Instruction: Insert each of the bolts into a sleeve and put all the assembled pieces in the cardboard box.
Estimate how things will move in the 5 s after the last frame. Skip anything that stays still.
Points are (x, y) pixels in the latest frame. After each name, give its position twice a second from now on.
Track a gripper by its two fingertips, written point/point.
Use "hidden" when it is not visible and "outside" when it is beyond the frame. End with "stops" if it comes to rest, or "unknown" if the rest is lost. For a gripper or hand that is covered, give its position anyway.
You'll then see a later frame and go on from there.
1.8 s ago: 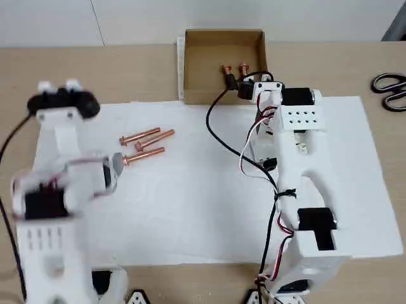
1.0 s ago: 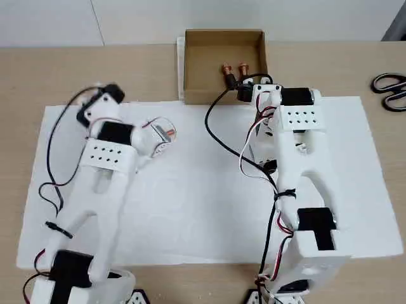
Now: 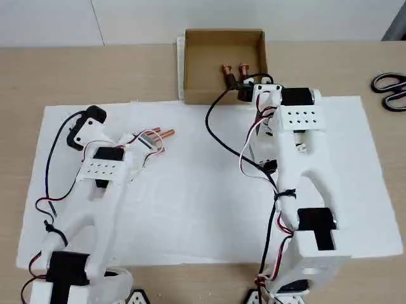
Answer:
copper bolt: (143, 156) (143, 156) (143, 156) (142, 155) (142, 155) (142, 155) (142, 155) (142, 156) (142, 159) (139, 166) (132, 172)
left gripper: (131, 153)/(147, 136) (131, 161)/(146, 141) (132, 161)/(145, 141) (132, 162)/(140, 146) (131, 162)/(138, 147) (132, 163)/(139, 148) (132, 164)/(139, 149) (132, 164)/(139, 150) (132, 166)/(138, 154) (130, 168)/(135, 158) (124, 174)/(130, 164)

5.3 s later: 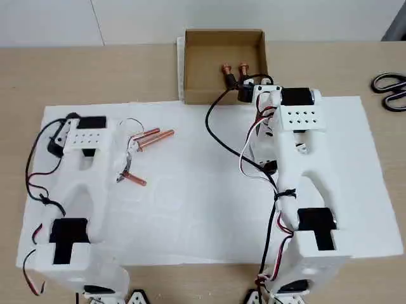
copper bolt: (126, 175) (128, 174) (135, 178) (140, 182) (140, 182) (139, 181) (137, 177) (132, 171) (128, 165) (120, 169) (133, 165)
black sleeve: (271, 166) (271, 166) (271, 166) (271, 166) (271, 166) (271, 166) (272, 163) (273, 157) (275, 151) hidden hidden
left gripper: (119, 178)/(125, 168) (123, 173)/(132, 170) (129, 174)/(141, 176) (133, 177)/(149, 180) (134, 172)/(152, 174) (135, 169)/(151, 172) (133, 167)/(146, 170) (128, 162)/(140, 163) (123, 156)/(134, 157) (115, 158)/(126, 158) (127, 154)/(139, 154)
right gripper: (263, 167)/(280, 165) (263, 167)/(280, 165) (263, 167)/(280, 165) (263, 167)/(280, 165) (263, 167)/(280, 165) (263, 167)/(280, 165) (264, 164)/(280, 162) (265, 157)/(282, 155) (266, 151)/(283, 149) (285, 151)/(303, 148) (282, 153)/(299, 151)

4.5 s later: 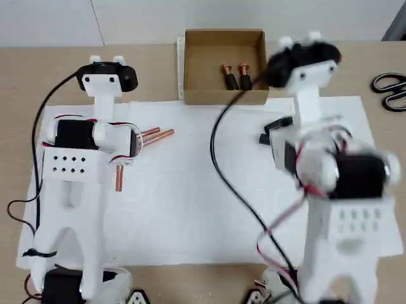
copper bolt: (120, 169) (133, 165) (145, 162) (167, 148) (187, 130) (194, 116) (203, 131) (204, 138) (206, 137) (207, 138) (207, 145)
black sleeve: hidden hidden (287, 162) (266, 160) (242, 159) (228, 165) (216, 170) stops
left gripper: (115, 158)/(126, 158) (127, 154)/(139, 154) (140, 150)/(151, 150) (161, 135)/(173, 135) (181, 117)/(194, 118) (187, 107)/(202, 108) (196, 122)/(210, 122) (198, 129)/(212, 130) (199, 127)/(214, 128) (200, 129)/(215, 130) (201, 136)/(215, 137)
right gripper: (285, 151)/(303, 148) (282, 153)/(299, 151) (278, 156)/(296, 154) (256, 157)/(274, 154) (233, 159)/(250, 155) (219, 166)/(235, 160) (208, 174)/(223, 166) stops

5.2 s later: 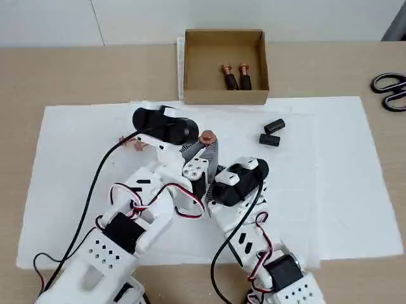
copper bolt: (207, 148) (208, 154) (209, 160) (210, 165) hidden (213, 172) (236, 167) hidden hidden hidden hidden
black sleeve: (214, 172) (214, 173) (214, 173) (214, 174) (214, 174) (214, 174) (237, 170) hidden hidden (250, 61) (224, 55)
left gripper: (201, 140)/(215, 141) (202, 145)/(217, 147) (202, 150)/(218, 154) (202, 153)/(219, 158) (198, 147)/(217, 152) (177, 138)/(197, 140) (116, 148)/(136, 148) (69, 165)/(89, 163) (59, 171)/(78, 167) (61, 174)/(81, 170) (62, 174)/(81, 170)
right gripper: (207, 175)/(222, 167) (206, 175)/(222, 167) (206, 175)/(222, 168) (206, 175)/(221, 168) (206, 175)/(221, 168) (205, 175)/(221, 168) (229, 171)/(245, 165) (274, 164)/(291, 162) (291, 129)/(308, 127) (251, 73)/(266, 70) (218, 58)/(232, 53)

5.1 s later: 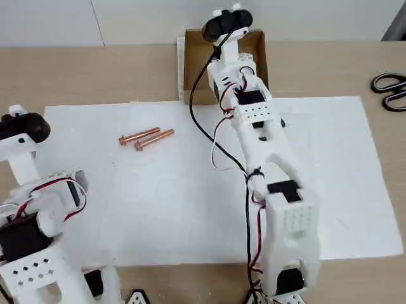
black sleeve: (218, 53) (214, 62) hidden hidden hidden (219, 79) stops
black sleeve: (270, 140) (270, 140) hidden hidden hidden (270, 140) hidden hidden hidden (270, 147) (263, 151)
white paper sheet: (214, 185) (214, 185) (214, 185) (214, 185) (214, 185) (214, 185) (214, 185) (214, 185) (212, 186) (206, 190) (203, 191)
right gripper: (211, 56)/(225, 52) (207, 65)/(221, 61) (209, 56)/(228, 51) (228, 70)/(248, 66) (258, 98)/(277, 97) (276, 124)/(295, 123) (252, 142)/(274, 129) (254, 149)/(274, 136) (258, 150)/(276, 138) (258, 147)/(277, 137) (253, 151)/(272, 146)

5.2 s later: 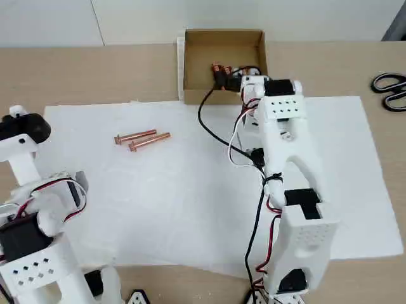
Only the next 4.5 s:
black sleeve: (259, 155) (258, 158) (258, 162) (260, 163) (262, 144) (268, 138) stops
left gripper: (62, 174)/(81, 171) (62, 174)/(81, 171) (62, 174)/(81, 171) (62, 174)/(81, 171) (59, 172)/(79, 168) (106, 147)/(123, 161) (130, 137)/(144, 156) (136, 136)/(147, 153) (139, 136)/(148, 150) (142, 136)/(148, 147)
right gripper: (249, 155)/(268, 152) (250, 159)/(268, 156) (251, 163)/(267, 160) (252, 164)/(269, 161) (252, 143)/(270, 141) (259, 137)/(277, 135) stops

